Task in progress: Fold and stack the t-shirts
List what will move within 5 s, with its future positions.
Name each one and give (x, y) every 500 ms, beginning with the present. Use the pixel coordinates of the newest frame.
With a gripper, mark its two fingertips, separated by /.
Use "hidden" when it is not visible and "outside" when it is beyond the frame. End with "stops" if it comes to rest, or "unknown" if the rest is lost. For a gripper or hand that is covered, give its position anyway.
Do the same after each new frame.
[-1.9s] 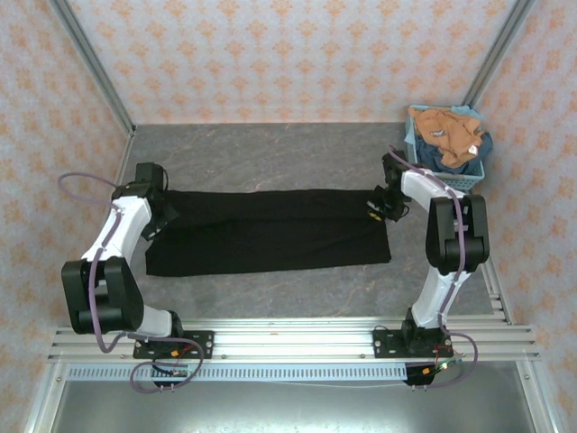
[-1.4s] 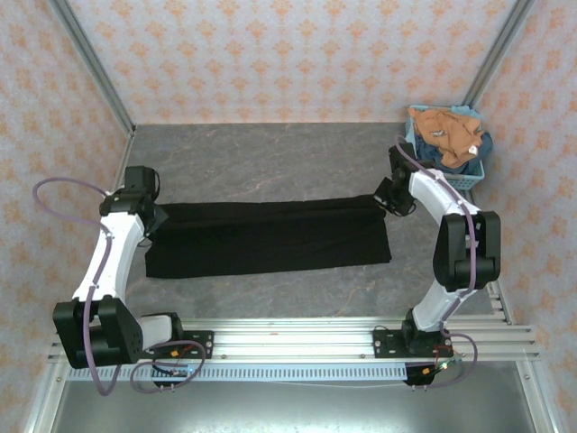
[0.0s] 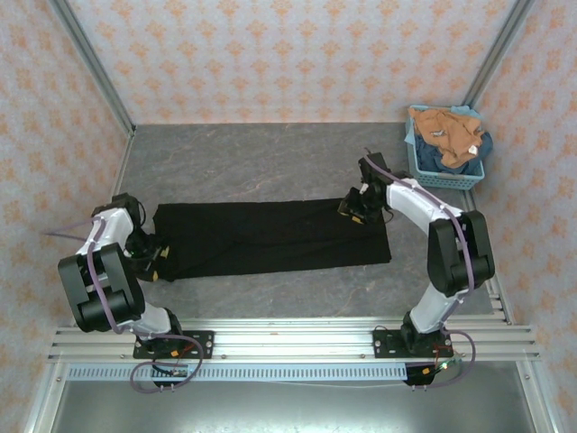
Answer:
black floral t-shirt: (267, 237) (286, 232) (305, 226) stops
robot's left gripper: (154, 277)/(163, 260) (170, 269)/(177, 256) (186, 249)/(194, 235) (198, 245)/(204, 234) (201, 239)/(206, 230) (201, 241)/(206, 232) (204, 239)/(204, 238) (201, 232)/(201, 232) (198, 224)/(199, 223) (199, 237)/(201, 234) (198, 229)/(198, 229)
robot's right gripper: (344, 212)/(353, 217) (356, 216)/(363, 220) (376, 213)/(384, 219) (374, 212)/(382, 217) (374, 213)/(382, 218) stops

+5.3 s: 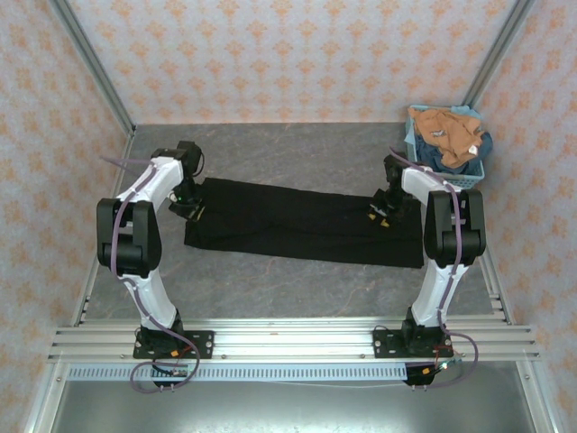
black floral t-shirt: (305, 224) (305, 224) (305, 224) (311, 214) (309, 214) (308, 211) (308, 211) (308, 212) (308, 213) (308, 214) (308, 208)
robot's left gripper: (196, 217)/(196, 217) (193, 218)/(197, 215) (218, 213)/(227, 205) (235, 195)/(240, 190) (287, 149)/(294, 140) (268, 153)/(279, 142) (259, 289)/(273, 283) (279, 301)/(285, 298) (276, 301)/(276, 301) (275, 300)/(275, 300) (277, 286)/(277, 286)
robot's right gripper: (374, 218)/(382, 223) (376, 213)/(384, 218) (394, 218)/(402, 225) (362, 237)/(369, 241) (302, 250)/(309, 256) (333, 215)/(344, 230) (356, 255)/(370, 264) (354, 268)/(369, 275) (342, 283)/(359, 290) (340, 293)/(353, 298) (340, 263)/(340, 263)

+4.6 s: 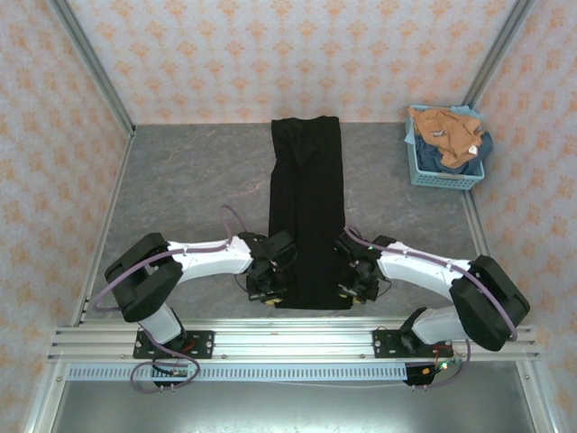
black floral t-shirt: (308, 215) (307, 207) (305, 220) (305, 202) (305, 186) (304, 182) (304, 182) (306, 176) (307, 169) (306, 188) (306, 209)
robot's left gripper: (275, 300)/(275, 300) (277, 286)/(277, 286) (266, 308)/(266, 308) (269, 261)/(269, 261) (269, 201)/(269, 201) (255, 197)/(270, 188) (262, 245)/(274, 230) (280, 223)/(280, 223) (273, 163)/(273, 163) (265, 278)/(265, 278) (269, 245)/(269, 245)
robot's right gripper: (345, 295)/(352, 298) (341, 265)/(341, 265) (348, 299)/(348, 299) (346, 256)/(346, 256) (339, 194)/(339, 194) (333, 181)/(348, 190) (333, 227)/(346, 239) (335, 230)/(335, 230) (340, 176)/(340, 176) (338, 274)/(338, 274) (344, 244)/(344, 244)

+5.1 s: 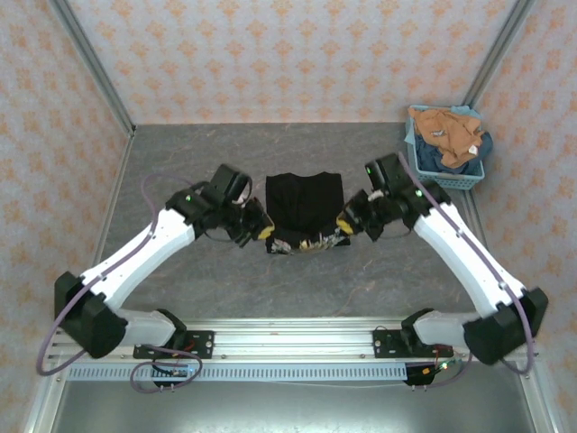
black floral t-shirt: (306, 213) (307, 202) (307, 193) (307, 193) (293, 181) (242, 165) (172, 152) stops
robot's left gripper: (271, 229)/(271, 229) (272, 170)/(275, 164) (259, 175)/(269, 161) (313, 231)/(319, 213) (309, 207)/(309, 203) (227, 174)/(227, 173) (174, 167)/(175, 166) (165, 182)/(184, 157) (149, 224)/(182, 211) (155, 210)/(186, 200) (167, 209)/(198, 202)
robot's right gripper: (342, 225)/(342, 225) (325, 155)/(327, 158) (336, 159)/(344, 168) (356, 212)/(363, 226) (357, 210)/(363, 223) (358, 216)/(362, 225) (354, 213)/(361, 225) (375, 167)/(401, 189) (403, 208)/(435, 220) (410, 201)/(439, 214) (400, 206)/(428, 217)

